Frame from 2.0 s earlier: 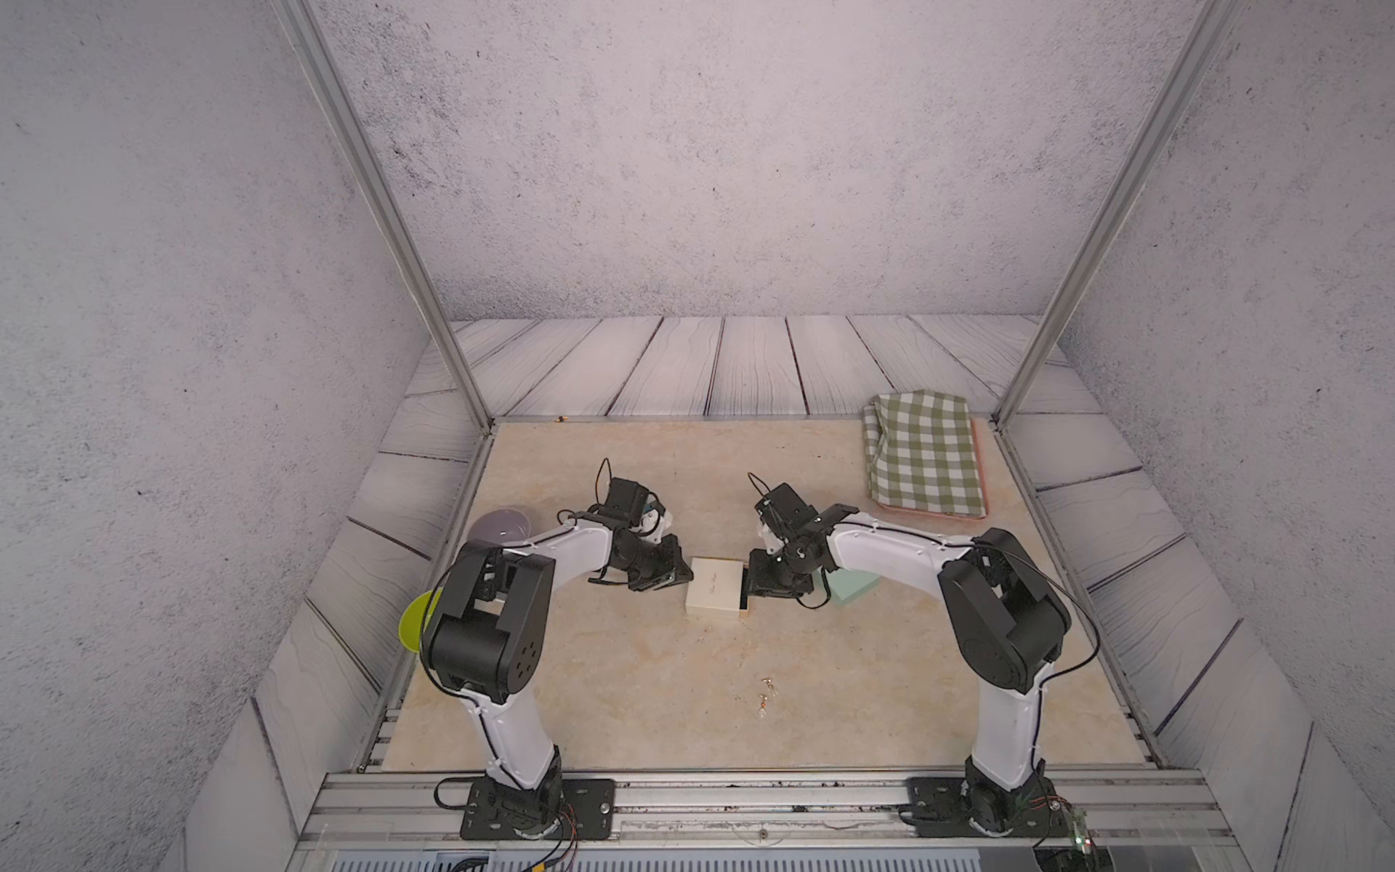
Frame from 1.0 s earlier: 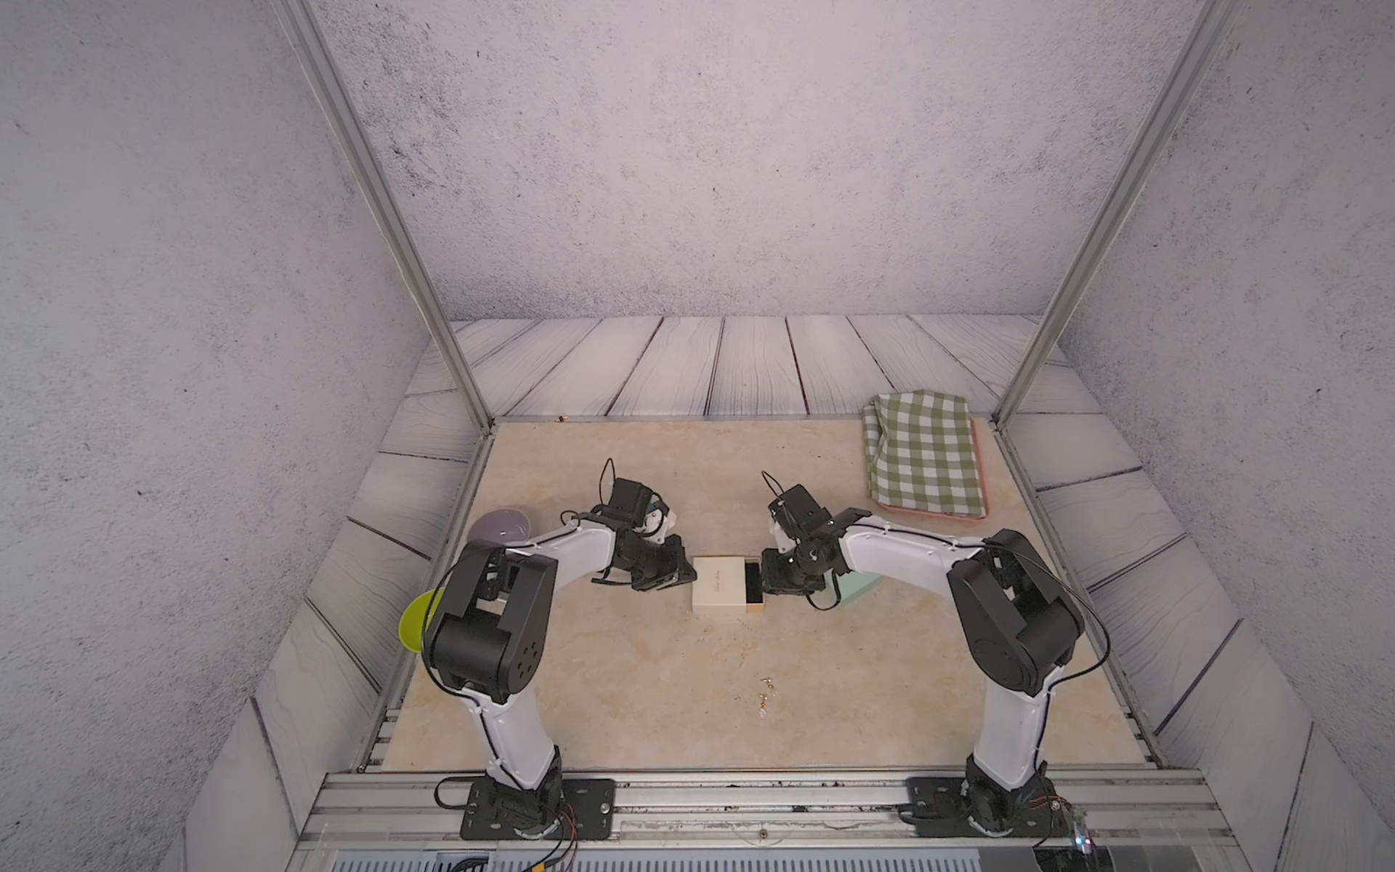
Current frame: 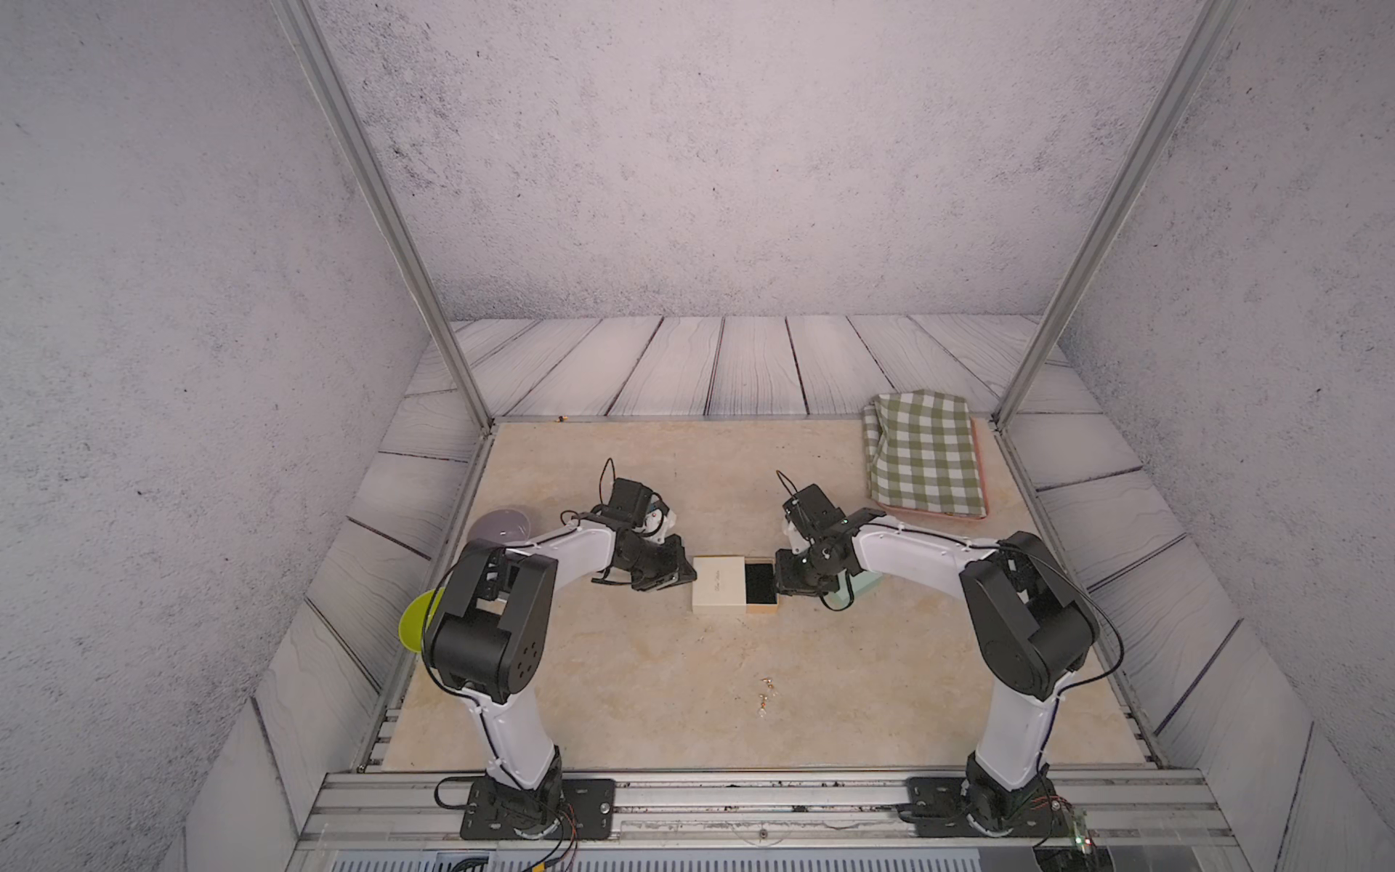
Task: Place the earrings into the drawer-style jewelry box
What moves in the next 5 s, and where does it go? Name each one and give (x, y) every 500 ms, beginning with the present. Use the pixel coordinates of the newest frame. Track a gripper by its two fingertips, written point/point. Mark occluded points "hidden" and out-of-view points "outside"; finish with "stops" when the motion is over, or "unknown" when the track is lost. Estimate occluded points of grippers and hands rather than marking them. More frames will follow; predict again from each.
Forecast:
robot's left gripper: (689, 581)/(693, 579) (689, 581)/(693, 579) (690, 581)/(694, 579) (690, 581)/(694, 579) (690, 575)/(696, 574) (680, 572)/(699, 570) (658, 598)/(685, 592) (700, 616)/(722, 605) (711, 595)/(732, 585) (705, 590)/(725, 581) (696, 603)/(719, 601)
robot's right gripper: (777, 588)/(795, 589) (791, 590)/(809, 591) (790, 592)/(808, 593) (782, 594)/(802, 594) (771, 598)/(789, 599) (767, 601)/(787, 604) (760, 573)/(785, 573) (753, 554)/(776, 556) (758, 584)/(781, 587) (759, 583)/(781, 587) (793, 592)/(837, 587)

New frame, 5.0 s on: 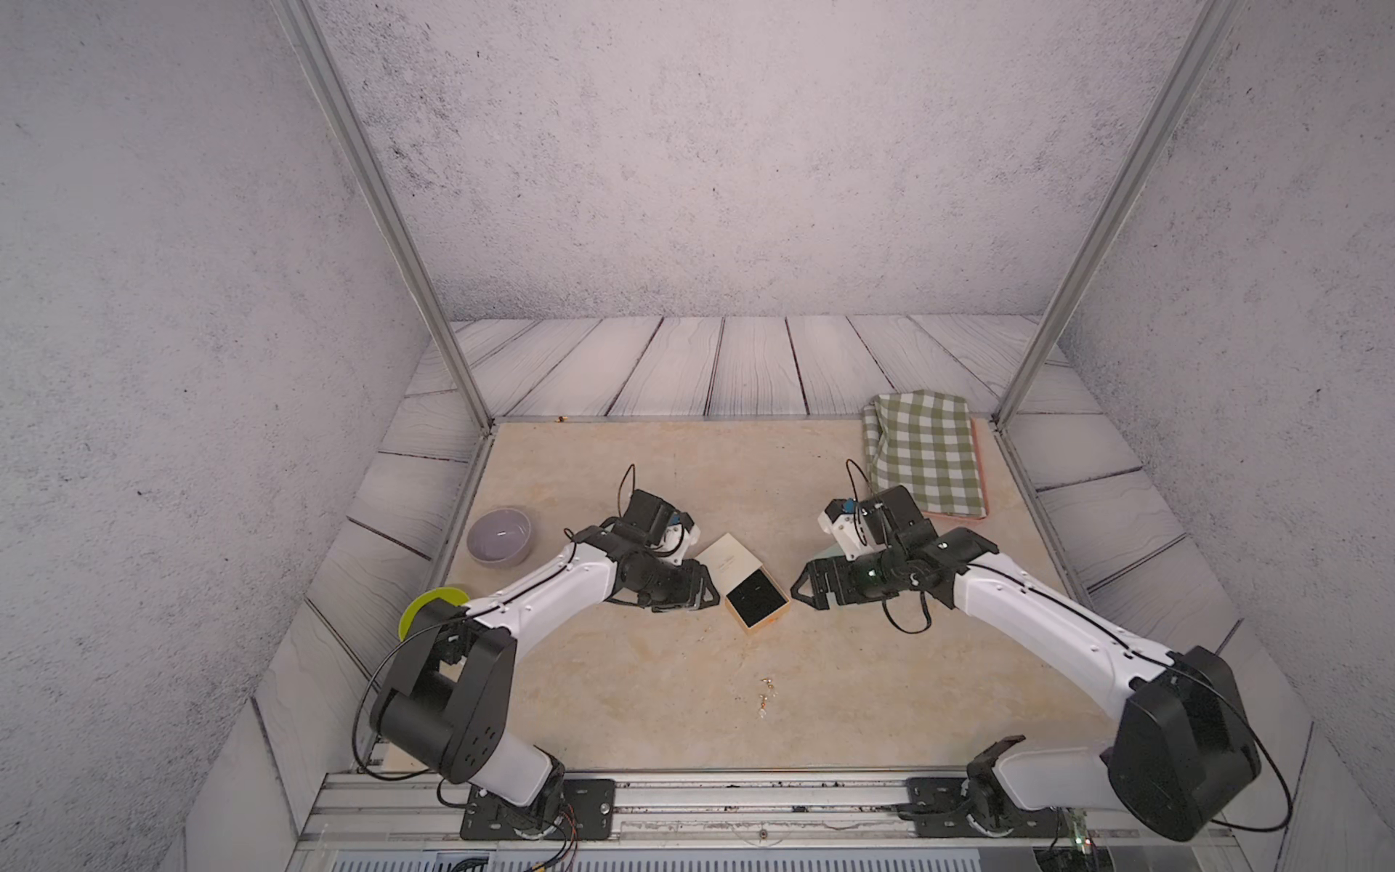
small pearl earring: (767, 685) (767, 685) (767, 685) (767, 685) (767, 685) (767, 685) (767, 685) (767, 685) hidden hidden (789, 603)
robot's left gripper: (696, 603)/(719, 601) (731, 649)/(748, 670) (743, 666)/(755, 690) (749, 667)/(753, 691) (754, 668)/(757, 689) (756, 668)/(759, 688) (759, 674)/(761, 683) (762, 684)/(763, 685) (765, 665)/(765, 665) (767, 607)/(767, 607) (782, 606)/(782, 606)
robot's right gripper: (793, 592)/(837, 587) (810, 610)/(851, 596) (812, 623)/(849, 613) (811, 620)/(849, 609) (835, 591)/(874, 589) (837, 589)/(874, 590) (840, 588)/(877, 592) (842, 588)/(879, 593) (842, 589)/(877, 593) (817, 589)/(829, 601) (803, 582)/(812, 579)

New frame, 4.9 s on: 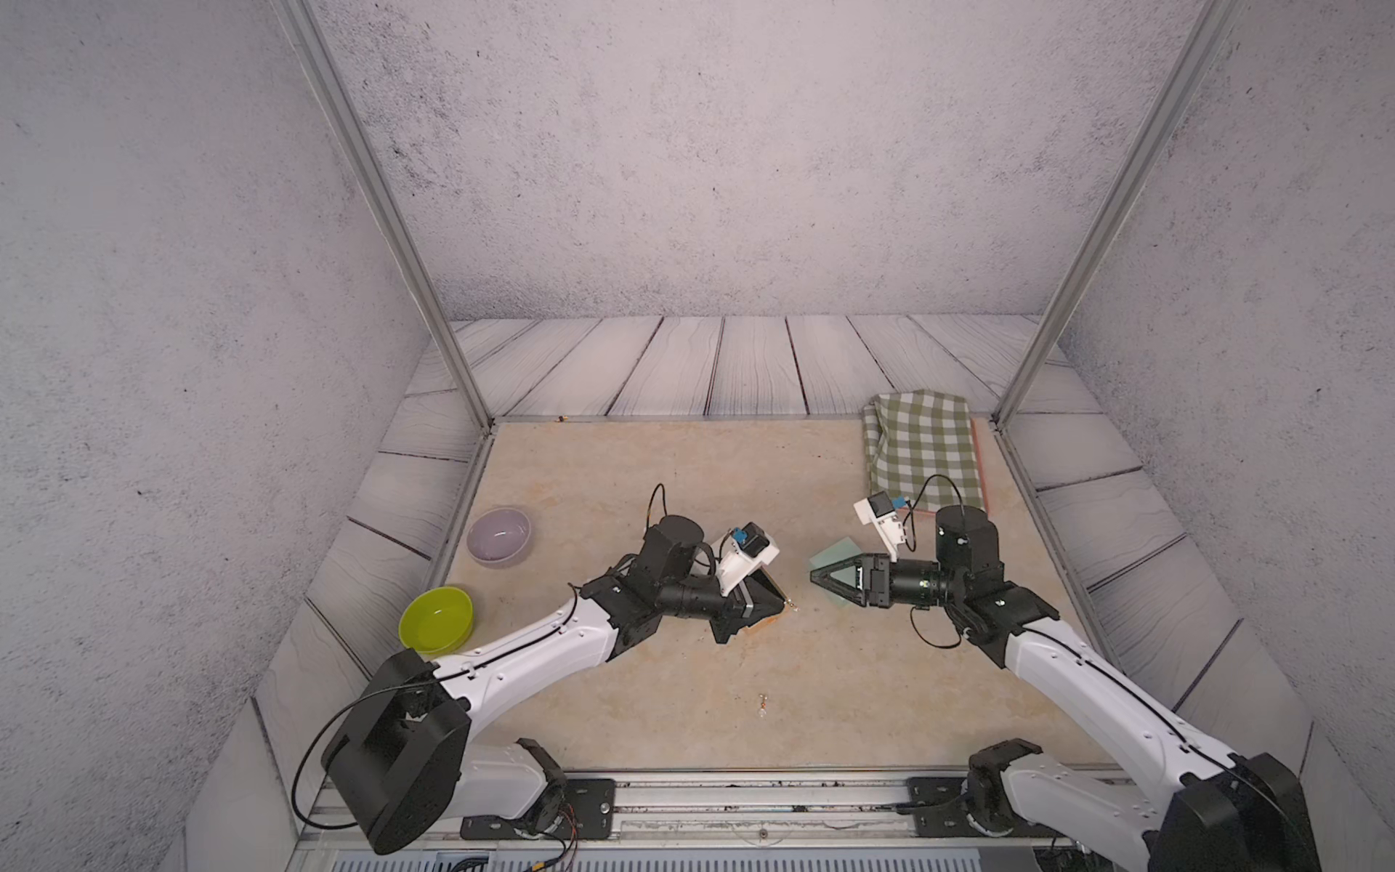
robot's left gripper: (781, 605)/(782, 605) (782, 605)/(782, 605) (782, 604)/(782, 604) (783, 604)/(783, 605) (783, 604)/(783, 605) (746, 575)/(766, 597) (674, 555)/(702, 557) (675, 565)/(701, 562) stops
robot's right gripper: (811, 576)/(820, 575) (791, 596)/(795, 589) (786, 604)/(788, 600) (786, 604)/(787, 601) (786, 603)/(787, 601) (795, 592)/(797, 592) (775, 587)/(779, 586) (761, 583)/(764, 583) stops

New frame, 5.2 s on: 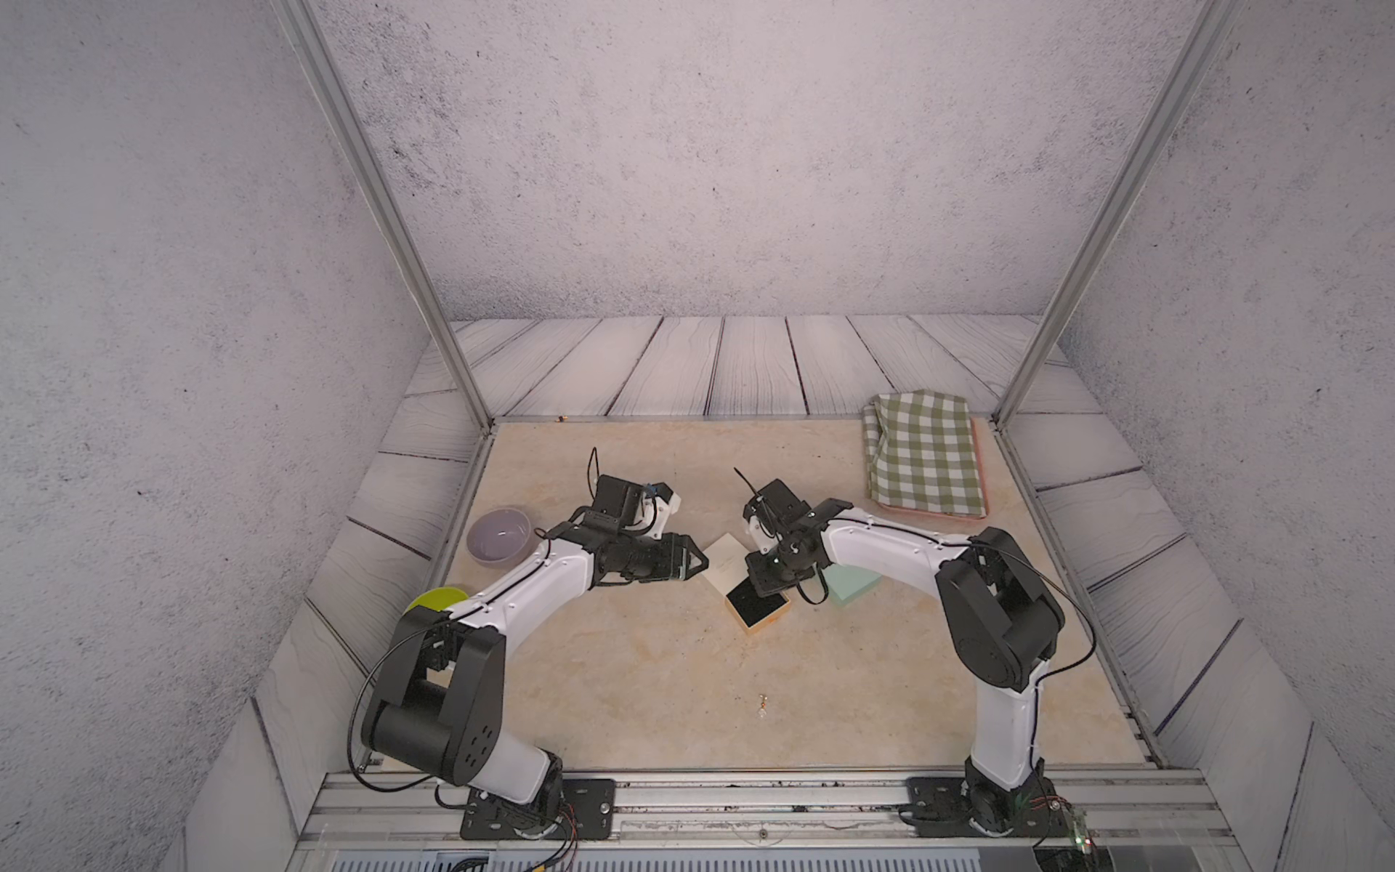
robot's left gripper: (682, 565)/(707, 563) (683, 566)/(707, 564) (683, 564)/(707, 562) (683, 566)/(707, 564) (710, 611)/(735, 618) (733, 676)/(755, 691) (711, 657)/(735, 663) (704, 660)/(729, 665) (704, 663)/(728, 669) (728, 682)/(751, 697) (738, 691)/(750, 710)
robot's right gripper: (756, 586)/(760, 585) (757, 589)/(760, 588) (751, 591)/(768, 584) (753, 592)/(774, 584) (788, 595)/(831, 578) (803, 695)/(843, 679) (758, 746)/(786, 726) (741, 734)/(769, 713) (739, 729)/(767, 707) (756, 702)/(785, 678) (789, 669)/(821, 651)

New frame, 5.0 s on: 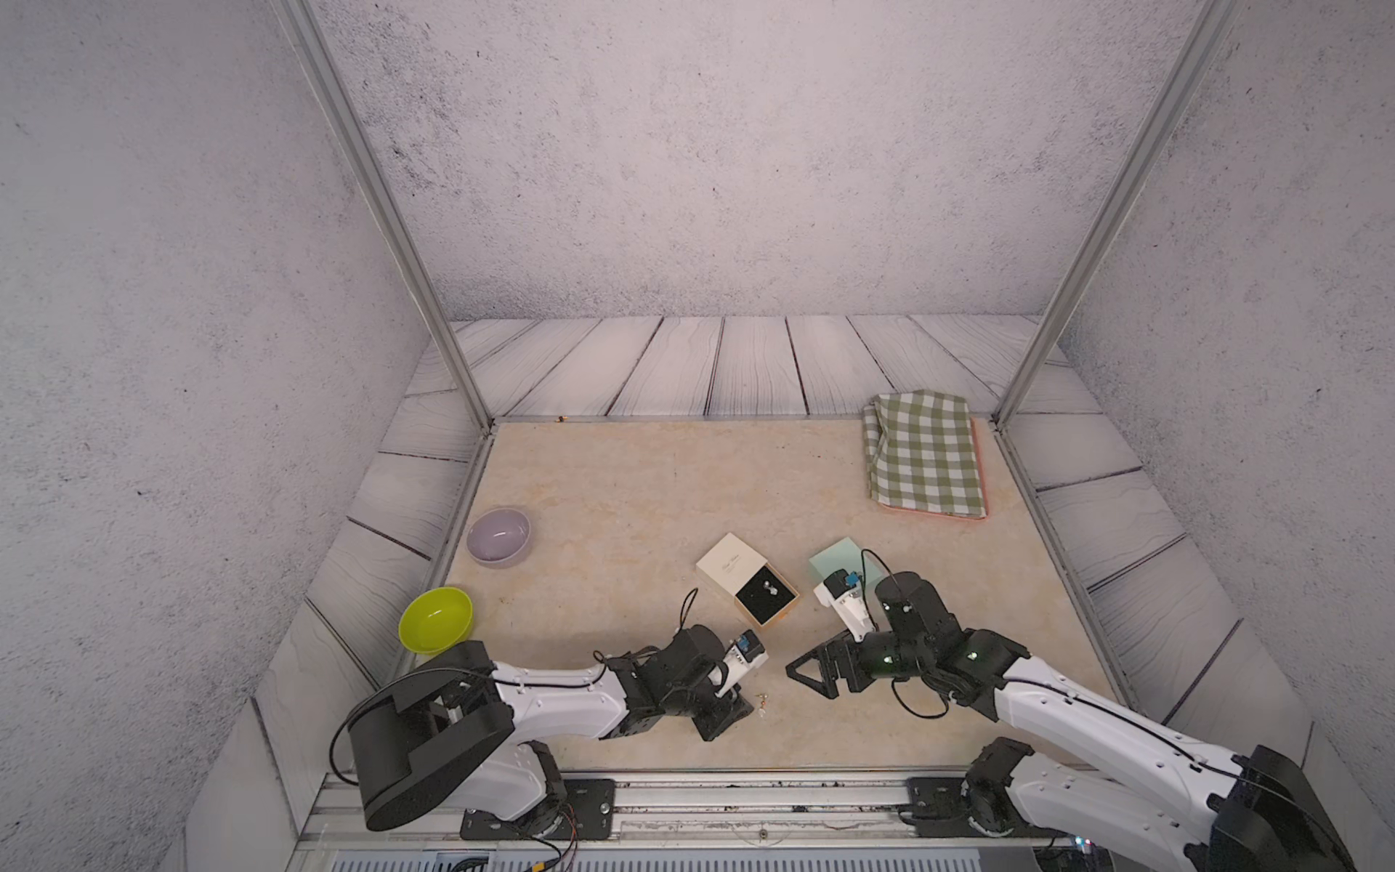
small pearl earring: (763, 702) (763, 702) (763, 702) (764, 695) (769, 684) (778, 666) (780, 661) (780, 661) (780, 661) (780, 661) (780, 621)
robot's left gripper: (738, 691)/(750, 710) (761, 698)/(765, 704) (763, 701)/(763, 703) (761, 704)/(761, 704) (766, 670)/(766, 671) (775, 659)/(775, 660) (776, 660)/(776, 661) (776, 661)/(777, 661) (776, 660)/(777, 660) (776, 660)/(776, 661) (722, 604)/(765, 638)
robot's right gripper: (789, 669)/(821, 651) (792, 665)/(824, 650) (793, 663)/(824, 649) (800, 660)/(834, 649) (802, 660)/(818, 662) (789, 655)/(797, 659) (784, 649)/(787, 652) (783, 655)/(786, 658) (782, 658)/(783, 660) (782, 660)/(783, 661) (780, 619)/(783, 619)

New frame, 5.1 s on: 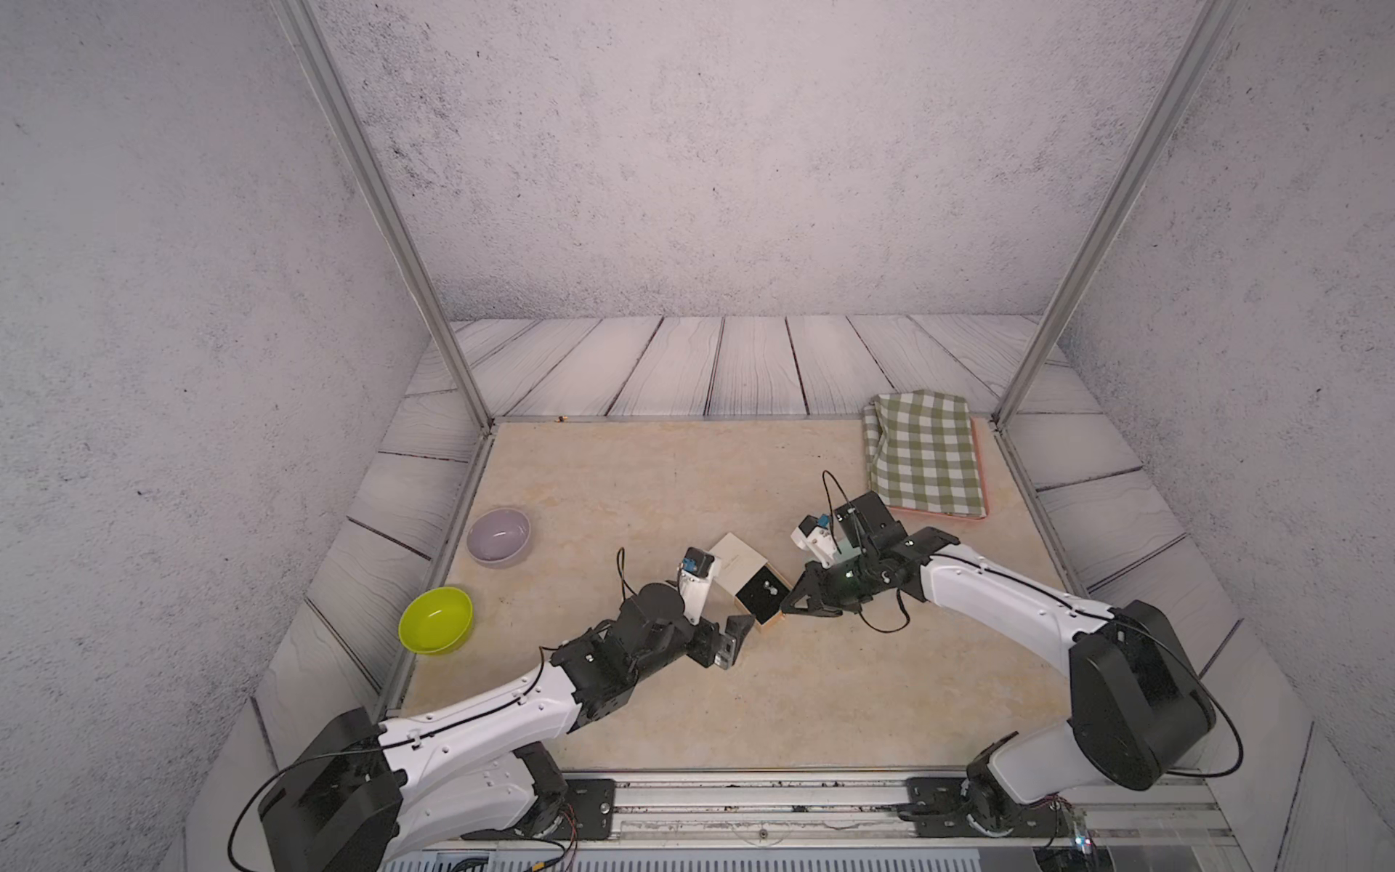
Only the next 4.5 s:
robot's left gripper: (704, 591)/(752, 617) (663, 566)/(714, 575) (655, 573)/(705, 579) stops
robot's right gripper: (783, 610)/(785, 610) (777, 602)/(780, 601) (761, 601)/(764, 599) (759, 597)/(762, 596) stops

